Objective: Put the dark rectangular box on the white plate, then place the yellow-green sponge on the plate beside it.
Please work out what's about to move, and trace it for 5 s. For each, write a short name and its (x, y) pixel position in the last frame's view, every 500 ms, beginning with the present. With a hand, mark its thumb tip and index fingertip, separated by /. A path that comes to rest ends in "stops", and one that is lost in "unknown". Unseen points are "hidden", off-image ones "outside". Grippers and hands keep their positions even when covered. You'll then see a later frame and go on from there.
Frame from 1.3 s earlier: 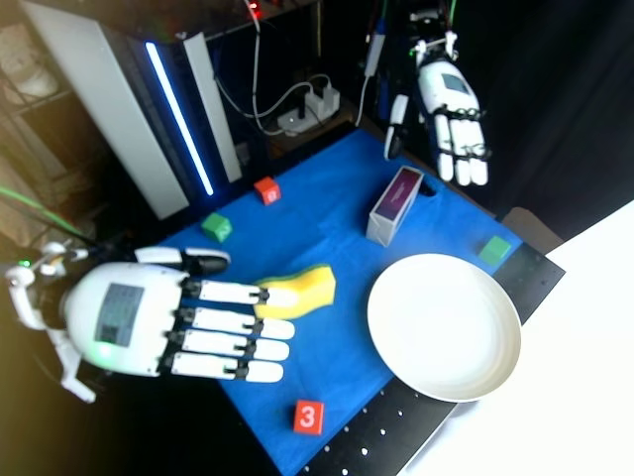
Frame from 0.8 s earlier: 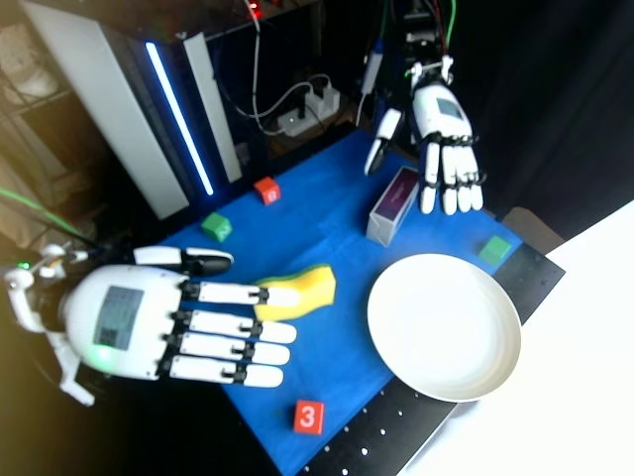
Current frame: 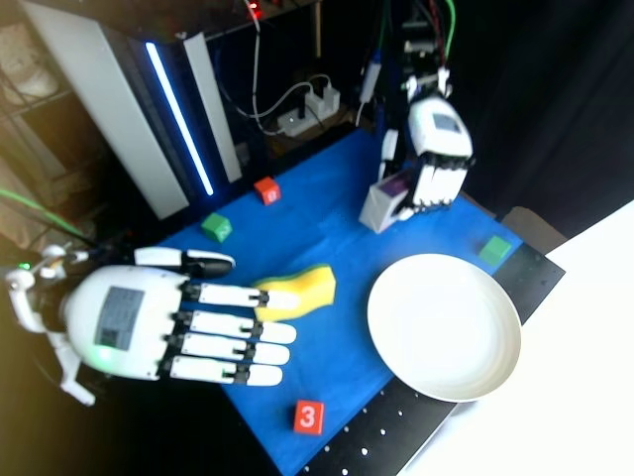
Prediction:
dark rectangular box: (392, 200) (448, 239) (487, 283) (465, 336) (461, 337) stops
yellow-green sponge: (295, 293) (295, 293) (295, 293) (295, 293) (295, 293) (295, 293) (295, 293) (306, 287) (331, 273) (386, 249) (427, 292)
left robot hand: (234, 265)/(298, 299) (239, 268)/(303, 299) (244, 272)/(307, 300) (246, 275)/(308, 301) (247, 268)/(312, 296) (254, 259)/(319, 294) (270, 255)/(328, 297) (294, 261)/(343, 292) (325, 260)/(365, 277) (384, 238)/(425, 242) (411, 258)/(487, 258)
right robot hand: (380, 182)/(402, 217) (428, 228)/(461, 261) (463, 269)/(506, 303) (441, 274)/(493, 322) (407, 227)/(473, 271) (385, 183)/(461, 212) (380, 158)/(460, 168) (377, 155)/(459, 163) (377, 153)/(457, 161) (375, 153)/(454, 161) (371, 153)/(448, 163)

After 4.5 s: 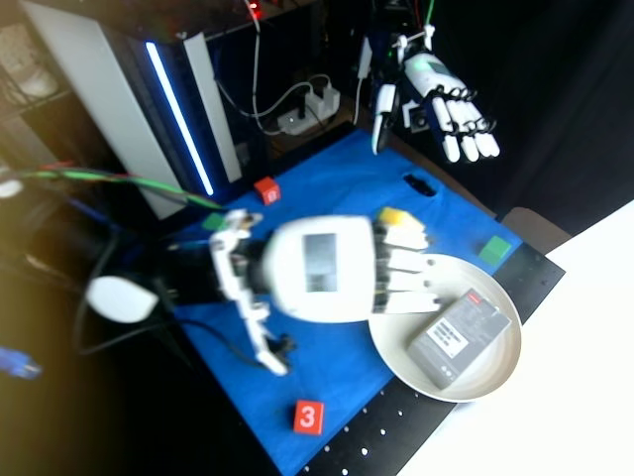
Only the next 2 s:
yellow-green sponge: (386, 249) (427, 292) (415, 293) (408, 292) (401, 292)
left robot hand: (384, 238)/(425, 242) (411, 258)/(487, 258) (390, 218)/(505, 227) (301, 203)/(375, 206) (211, 188)/(245, 185)
right robot hand: (375, 153)/(454, 161) (371, 153)/(448, 163) (372, 152)/(449, 159) (367, 132)/(456, 132) (361, 112)/(463, 106)

